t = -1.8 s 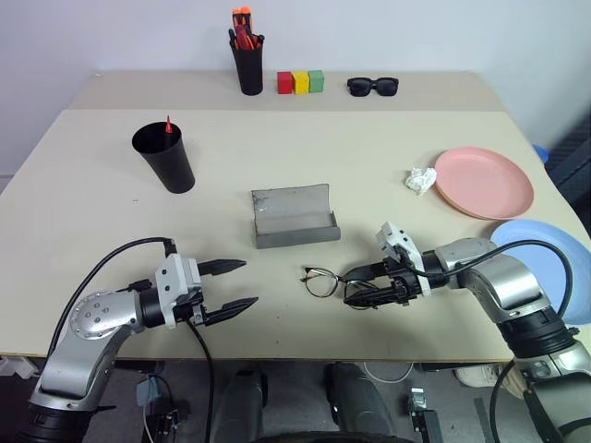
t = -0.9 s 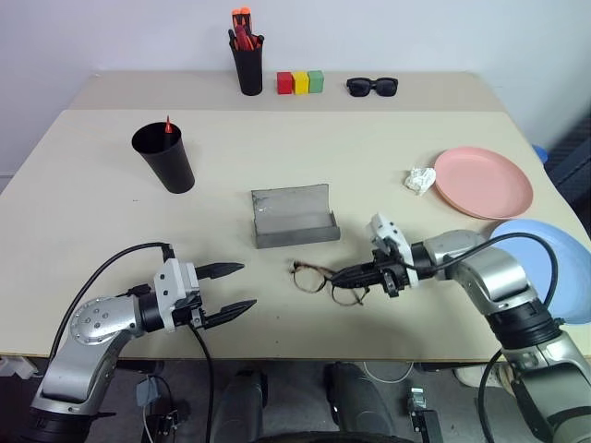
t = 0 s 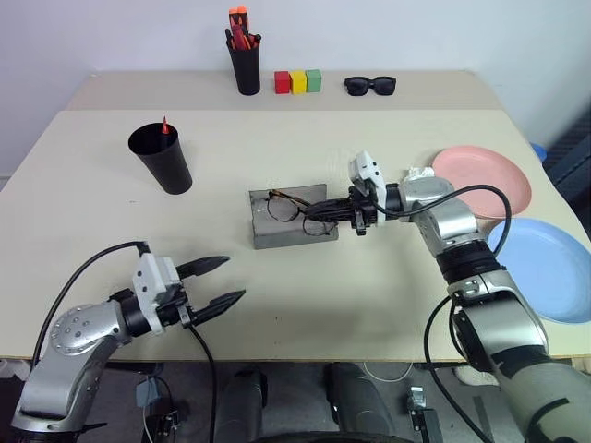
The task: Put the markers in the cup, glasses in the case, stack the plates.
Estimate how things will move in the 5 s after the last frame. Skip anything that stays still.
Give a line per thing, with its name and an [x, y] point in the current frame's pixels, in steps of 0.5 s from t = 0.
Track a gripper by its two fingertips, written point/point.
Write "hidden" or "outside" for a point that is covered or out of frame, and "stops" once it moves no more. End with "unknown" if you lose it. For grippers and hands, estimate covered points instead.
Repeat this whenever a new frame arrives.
thin-framed eyeglasses: [301, 212] [291, 213] [279, 206] [283, 212] [289, 222] [292, 227] [292, 227] [295, 227] stops
left gripper: [230, 258]/[246, 290] [211, 270]/[228, 300] [211, 274]/[228, 305] [210, 277]/[227, 308] [208, 279]/[227, 310] [207, 268]/[223, 293] [205, 240]/[212, 250] [203, 212]/[207, 216] [207, 203]/[210, 205] [220, 193]/[224, 196] [236, 190]/[239, 193]
right gripper: [303, 211]/[305, 216] [292, 210]/[294, 215] [281, 203]/[283, 208] [284, 210]/[286, 215] [289, 221]/[292, 225] [310, 211]/[306, 229] [344, 184]/[332, 210] [372, 189]/[353, 221] [388, 218]/[366, 252] [399, 219]/[374, 253] [403, 222]/[377, 255]

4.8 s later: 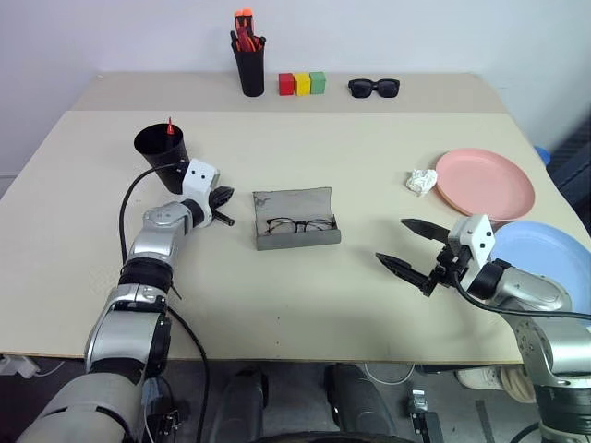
gray glasses case: [295, 219] [296, 223] [298, 227] [298, 233] stops
blue plate: [547, 272] [547, 272] [547, 272] [547, 272] [547, 272] [547, 272] [547, 272] [569, 251] [587, 213] [512, 154] [486, 166]
pink plate: [484, 184] [484, 184] [484, 184] [484, 184] [484, 184] [484, 184] [484, 184] [483, 183] [481, 181] [480, 181] [470, 184]
crumpled white paper: [420, 182] [420, 182] [420, 182] [420, 182] [420, 182] [420, 182] [420, 182] [420, 182] [419, 181] [417, 181] [406, 179]
left gripper: [231, 187]/[235, 190] [243, 194]/[246, 198] [255, 202]/[257, 205] [265, 206]/[267, 210] [259, 154]/[261, 157] [320, 193]/[329, 227] [337, 214]/[342, 261] [335, 219]/[338, 265] [332, 220]/[335, 265] [320, 215]/[328, 258] [310, 213]/[321, 256]
right gripper: [401, 220]/[375, 253] [407, 225]/[381, 257] [413, 231]/[387, 261] [424, 227]/[395, 254] [464, 202]/[424, 215] [505, 229]/[467, 235] [505, 258]/[464, 264] [527, 247]/[503, 253] [544, 218]/[539, 224] [475, 168]/[470, 174] [448, 172]/[431, 185]

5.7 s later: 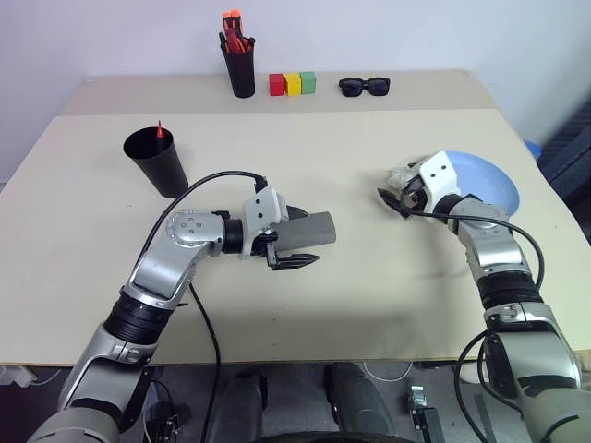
crumpled white paper: [403, 179] [403, 179] [404, 173] [404, 173] [404, 173] [404, 174] [404, 178] [407, 178] [413, 174] [453, 168] [488, 165]
left gripper: [309, 214]/[320, 257] [305, 216]/[317, 258] [304, 218]/[316, 260] [305, 216]/[318, 259] [306, 213]/[320, 256] [303, 208]/[320, 247] [302, 202]/[320, 238] [300, 203]/[319, 240] [299, 201]/[319, 238] [304, 203]/[323, 239] [307, 202]/[326, 238]
right gripper: [412, 164]/[377, 188] [413, 167]/[383, 184] [407, 171]/[399, 180] [409, 170]/[401, 179] [411, 169]/[399, 179] [414, 166]/[391, 181] [412, 164]/[380, 183] [410, 166]/[388, 181] [413, 167]/[403, 174] [455, 162]/[445, 169] [492, 157]/[478, 163]

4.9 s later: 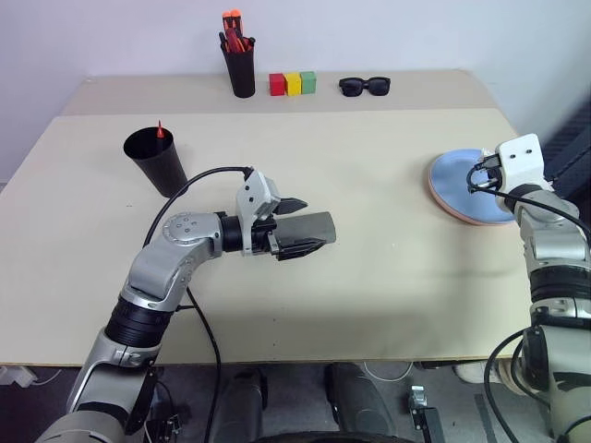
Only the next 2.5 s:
blue plate: [478, 186] [478, 186] [492, 190] stops
crumpled white paper: [489, 162] [482, 174] [477, 186] stops
left gripper: [308, 204]/[327, 241] [300, 193]/[321, 229] [204, 193]/[239, 218] [190, 232]/[222, 259] [175, 245]/[206, 273] [177, 244]/[209, 271]
right gripper: [492, 158]/[483, 165] [493, 151]/[458, 153] [436, 194]/[403, 214] [433, 246]/[404, 269] [454, 262]/[425, 286] [464, 267]/[434, 290]

